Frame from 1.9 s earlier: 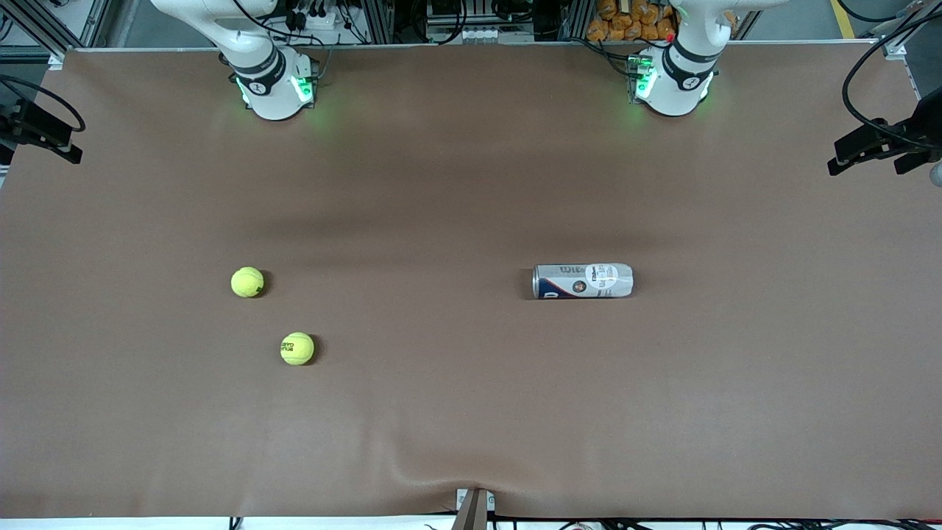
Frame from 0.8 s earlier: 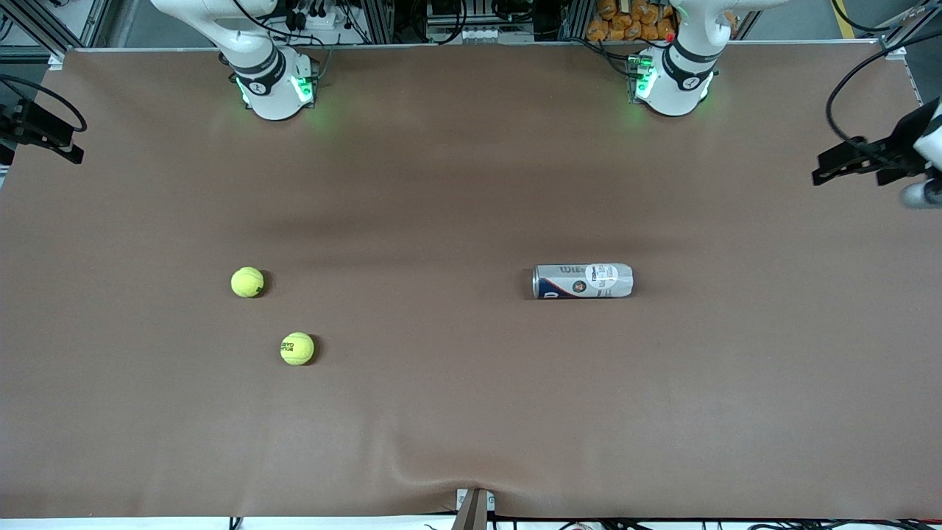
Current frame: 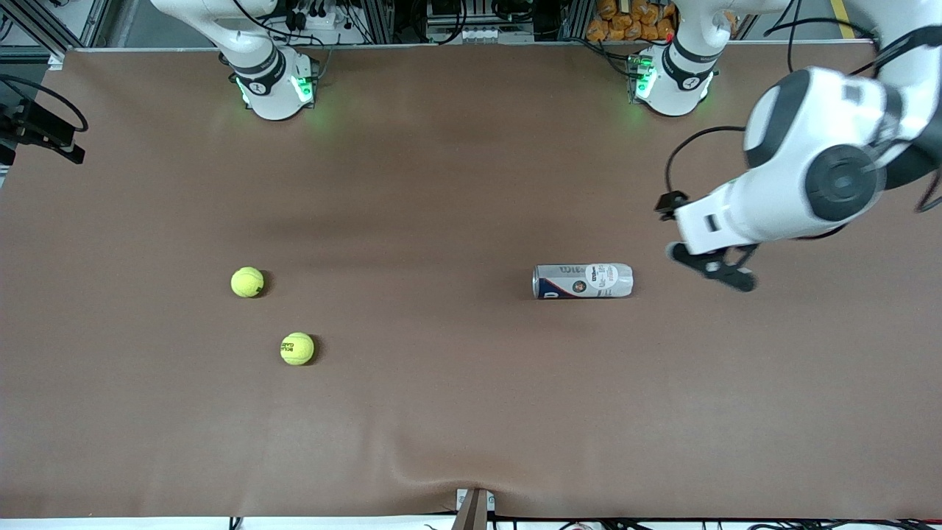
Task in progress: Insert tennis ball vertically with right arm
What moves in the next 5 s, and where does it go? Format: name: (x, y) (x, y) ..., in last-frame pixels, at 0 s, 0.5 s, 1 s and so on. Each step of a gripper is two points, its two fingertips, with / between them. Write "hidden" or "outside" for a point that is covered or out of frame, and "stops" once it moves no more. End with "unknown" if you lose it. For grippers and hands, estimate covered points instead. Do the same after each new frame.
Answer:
tennis ball can: (583, 281) (583, 281) (583, 281) (583, 281) (583, 281) (583, 280) (581, 281) (568, 286) (554, 291) (536, 301) (513, 305)
robot's left gripper: (664, 217)/(712, 239) (619, 244)/(639, 285) (609, 269)/(613, 311) (598, 268)/(598, 307) (592, 264)/(591, 302) (590, 261)/(589, 298) (588, 264)/(587, 297) (586, 277)/(585, 298) (556, 285)/(558, 309) (547, 299)/(550, 324) (515, 301)/(519, 330)

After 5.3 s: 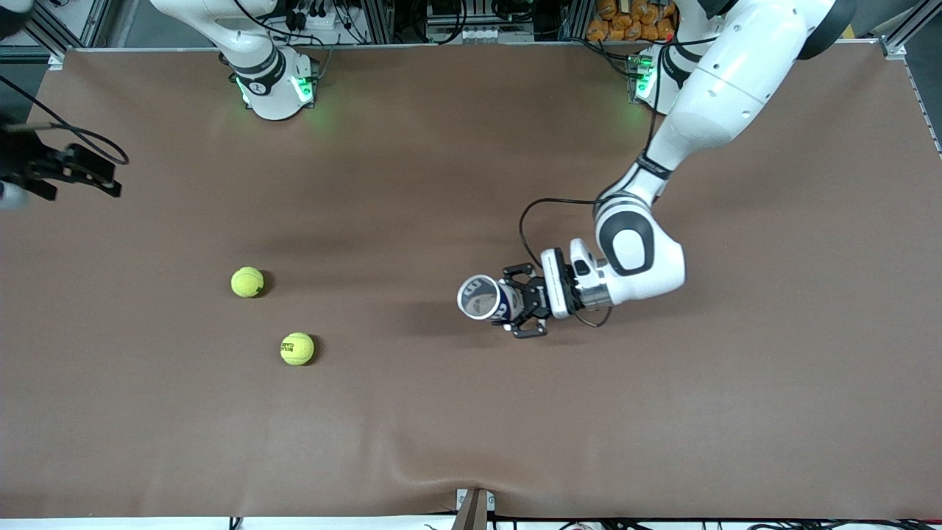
tennis ball can: (493, 300) (450, 279) (430, 264) (418, 256) (413, 249) stops
yellow tennis ball: (297, 349) (297, 349) (297, 349) (297, 349) (297, 349) (297, 351) (291, 359) (279, 353) (292, 322) (350, 276) (403, 235)
robot's left gripper: (489, 299)/(494, 327) (440, 280)/(446, 307) (410, 256)/(416, 283) (406, 257)/(411, 283) (400, 248)/(404, 274) stops
robot's right gripper: (57, 194)/(117, 191) (114, 245)/(169, 239) (206, 305)/(252, 297) (261, 337)/(302, 328) (269, 349)/(309, 340) (279, 353)/(310, 346) (277, 366)/(306, 360) (260, 356)/(291, 349) (266, 325)/(297, 324) (337, 266)/(369, 272) (392, 224)/(422, 234)

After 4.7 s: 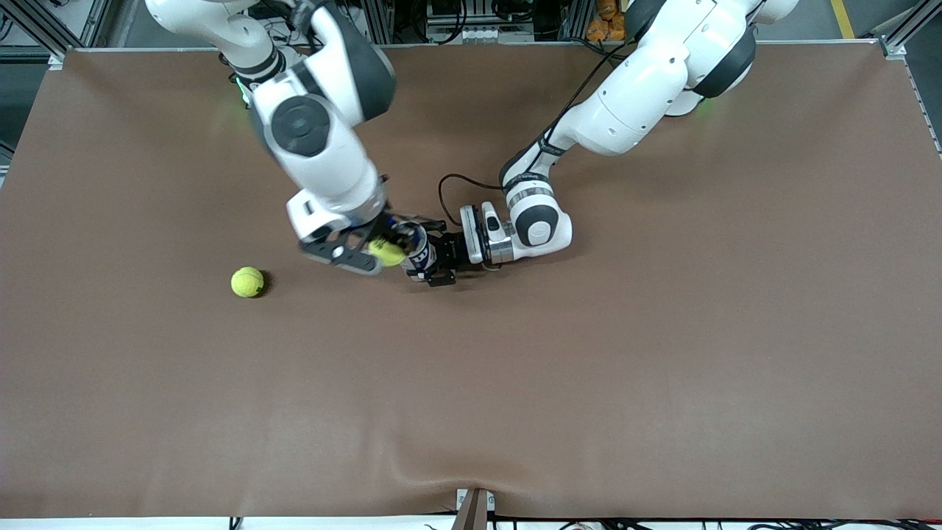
yellow tennis ball: (387, 250) (404, 231) (406, 234) (414, 244) stops
yellow tennis ball: (247, 281) (247, 281) (247, 281) (247, 281) (247, 281) (247, 281) (247, 281) (247, 281) (248, 281) (252, 283) (286, 271)
robot's right gripper: (375, 241)/(406, 250) (389, 220)/(420, 230) (389, 220)/(419, 231) (382, 217)/(425, 232) (333, 225)/(378, 242) (231, 249)/(278, 260) (221, 267)/(262, 279) (214, 278)/(253, 289) (221, 280)/(259, 290) (231, 279)/(263, 287) (259, 280)/(288, 285)

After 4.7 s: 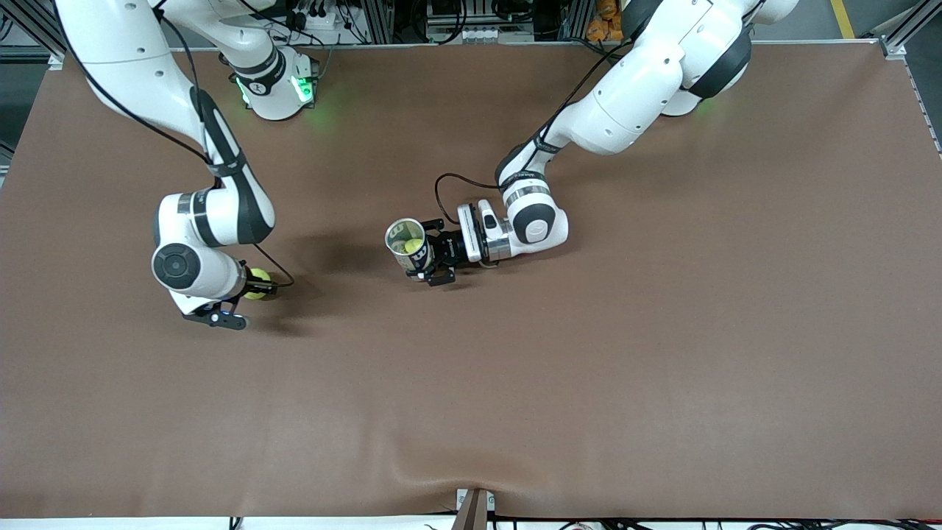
yellow tennis ball: (255, 284) (316, 259) (377, 234) (393, 229) (403, 230) (406, 236) (406, 238) (405, 240) (407, 243) stops
robot's right gripper: (239, 282)/(266, 287) (295, 268)/(325, 275) (364, 227)/(395, 239) (390, 206)/(420, 219) (387, 210)/(417, 223) (390, 220)/(419, 233) (388, 221)/(418, 234) (379, 219)/(421, 238) (346, 219)/(391, 240) (222, 194)/(278, 204) (137, 170)/(198, 172)

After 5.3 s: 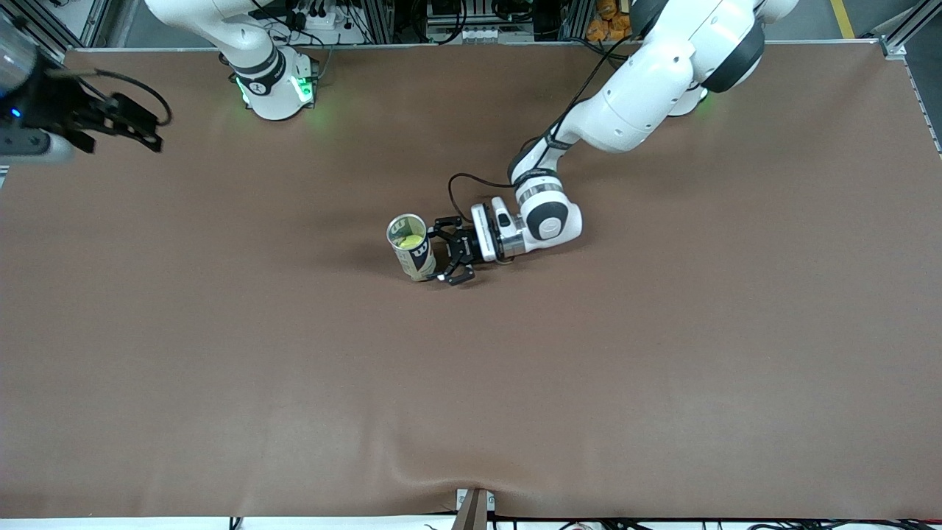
robot's left gripper: (418, 242)/(426, 279) (442, 231)/(451, 268) (487, 224)/(491, 262) (564, 230)/(561, 267) (651, 239)/(641, 278) (691, 245)/(683, 289) (706, 242)/(703, 287) (737, 234)/(747, 277) (764, 176)/(805, 208) (858, 162)/(915, 177) (855, 119)/(924, 113)
robot's right gripper: (98, 148)/(160, 147) (38, 135)/(101, 136) (14, 149)/(80, 147) (18, 154)/(84, 152) stops

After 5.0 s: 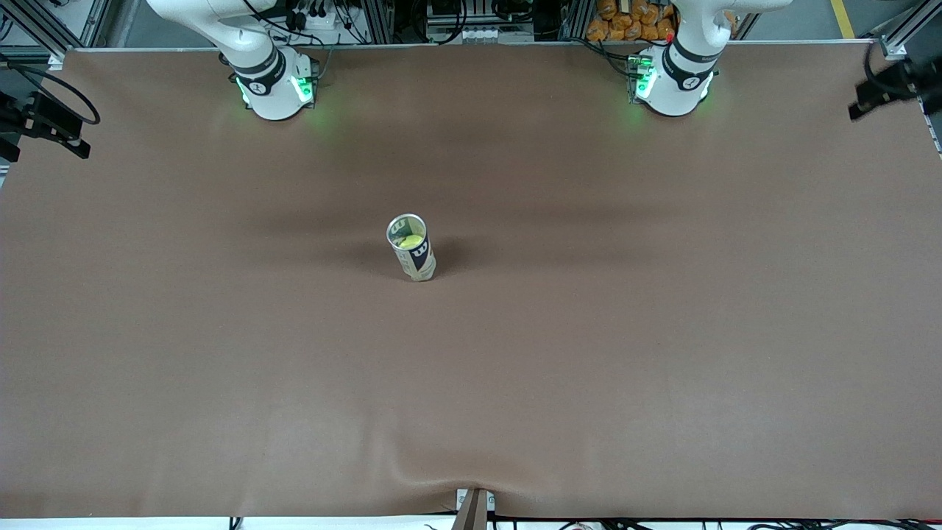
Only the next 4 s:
robot's left gripper: (852, 114)/(921, 107) (822, 146)/(883, 142) (842, 151)/(903, 145) (850, 151)/(910, 143) (854, 156)/(914, 148) (832, 158)/(895, 150) (823, 155)/(887, 148) stops
robot's right gripper: (20, 156)/(86, 153) (21, 157)/(87, 154) (30, 165)/(94, 161) (29, 169)/(94, 165) (33, 178)/(98, 174) (48, 190)/(112, 185) (74, 194)/(137, 186) (64, 193)/(129, 185) (50, 198)/(118, 191)

